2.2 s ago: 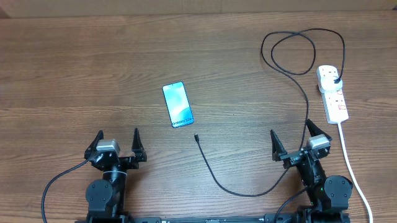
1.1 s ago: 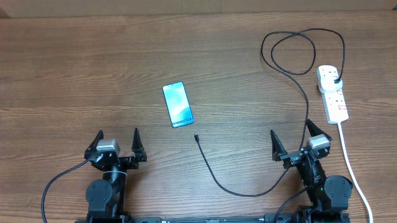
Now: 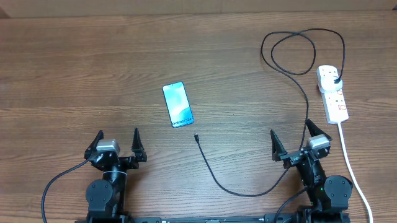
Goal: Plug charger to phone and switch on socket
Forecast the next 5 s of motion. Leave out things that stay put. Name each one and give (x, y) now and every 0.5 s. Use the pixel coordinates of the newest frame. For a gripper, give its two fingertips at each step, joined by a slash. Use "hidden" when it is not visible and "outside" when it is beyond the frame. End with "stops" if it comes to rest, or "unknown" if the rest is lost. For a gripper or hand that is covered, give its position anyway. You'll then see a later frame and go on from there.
robot's left gripper: (103, 132)/(136, 129) (105, 131)/(138, 129) (109, 131)/(142, 131) (115, 110)/(149, 110) (137, 104)/(164, 94) (152, 115)/(181, 105) (158, 111)/(186, 104) (162, 106)/(188, 100) (165, 106)/(185, 101) (157, 117)/(184, 111) (161, 100)/(188, 93)

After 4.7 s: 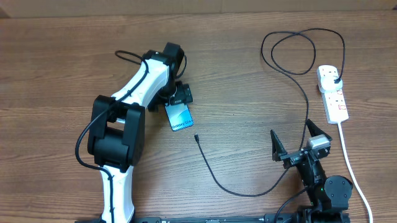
robot's left gripper: (158, 109)/(184, 103) (165, 105)/(192, 99) (163, 111)/(190, 104) (164, 115)/(187, 110) (164, 128)/(191, 123) (164, 116)/(190, 110) stops

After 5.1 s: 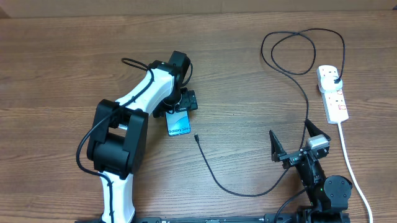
robot's left gripper: (162, 115)/(189, 109) (163, 110)/(189, 104) (166, 106)/(192, 102) (165, 112)/(192, 108) (167, 113)/(190, 109) stops

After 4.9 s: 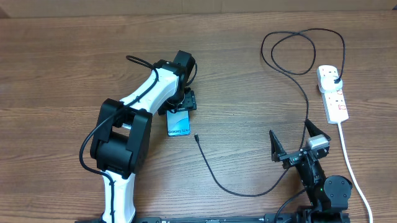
blue-screen smartphone: (177, 114) (177, 116) (177, 118) (177, 117) (176, 119) (175, 123) (175, 125) (175, 126) (183, 116) (195, 97) (203, 84)
robot's left gripper: (167, 113)/(187, 110) (166, 113)/(187, 111) (168, 115)/(188, 112) (167, 115)/(188, 112) (164, 119)/(188, 117) (163, 123)/(186, 120) (165, 124)/(189, 123) (168, 125)/(186, 124) (170, 117)/(188, 115) (190, 101)/(201, 92) (203, 88)/(205, 74)
robot's right gripper: (272, 131)/(305, 121) (272, 131)/(305, 121) (272, 131)/(305, 121) (272, 131)/(305, 121) (272, 131)/(305, 121) (272, 131)/(305, 121) (272, 131)/(305, 121) (272, 131)/(305, 121) (274, 130)/(307, 121) (278, 127)/(311, 121) (274, 128)/(298, 126)

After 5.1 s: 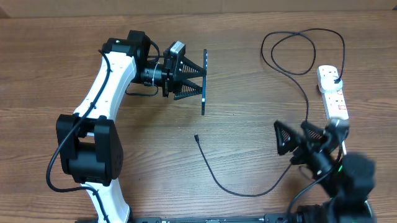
blue-screen smartphone: (204, 82) (204, 82) (197, 78) (187, 72) (186, 72) (199, 80) (209, 87) (204, 91) (201, 92) (206, 95) (207, 95)
robot's left gripper: (203, 88)/(205, 73) (203, 89)/(205, 70) (201, 90)/(204, 68) (184, 79)/(184, 56) (180, 77)/(179, 54) (188, 81)/(189, 58) (210, 97)/(215, 74) (199, 99)/(209, 82) (196, 98)/(207, 84) (200, 101)/(212, 87) (199, 101)/(212, 87)
robot's right gripper: (277, 123)/(302, 123) (260, 105)/(274, 110) (220, 140)/(236, 136) (207, 140)/(226, 133) (213, 131)/(235, 126) (249, 116)/(271, 122) (253, 116)/(276, 122) (244, 95)/(266, 102) (223, 98)/(238, 101) (209, 102)/(225, 103) (206, 101)/(218, 100)

